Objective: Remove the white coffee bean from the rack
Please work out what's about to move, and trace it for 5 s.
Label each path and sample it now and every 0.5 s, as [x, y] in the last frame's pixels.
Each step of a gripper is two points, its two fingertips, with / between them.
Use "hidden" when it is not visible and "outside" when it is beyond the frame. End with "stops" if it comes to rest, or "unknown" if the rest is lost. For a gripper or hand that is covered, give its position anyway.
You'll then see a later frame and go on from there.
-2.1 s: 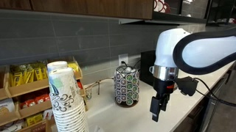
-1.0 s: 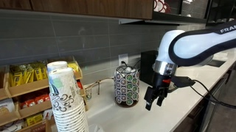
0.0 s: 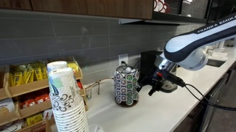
gripper: [149, 95]/[138, 92] [147, 89]/[137, 83] [147, 87]/[138, 78] [146, 85]/[138, 75] [143, 84]/[137, 73] [142, 82]/[137, 71] [140, 80]/[137, 71] stops

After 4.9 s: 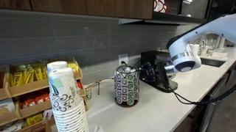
white coffee pod: [136, 74] [136, 74] [136, 73] [137, 73] [137, 73] [137, 73] [138, 73] [140, 72] [142, 72] [147, 75] [156, 84]
gripper: [139, 79]/[137, 72] [138, 78]/[136, 71] [138, 79]/[136, 71] [138, 78]/[136, 71] [138, 78]/[137, 71] [139, 77]/[137, 71] [139, 77]/[138, 71] [141, 76]/[140, 70] [145, 74]/[143, 68] [152, 76]/[149, 71] [160, 85]/[154, 82]

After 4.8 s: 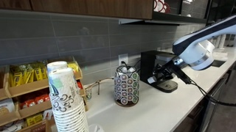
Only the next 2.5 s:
white coffee pod: [152, 80] [162, 90] [170, 99] [170, 104] [169, 109] [167, 111]
gripper: [157, 80]/[152, 77] [166, 91]/[160, 89] [175, 96]/[168, 97] [173, 100]/[167, 102] [172, 104]/[166, 106] [172, 105]/[164, 107]

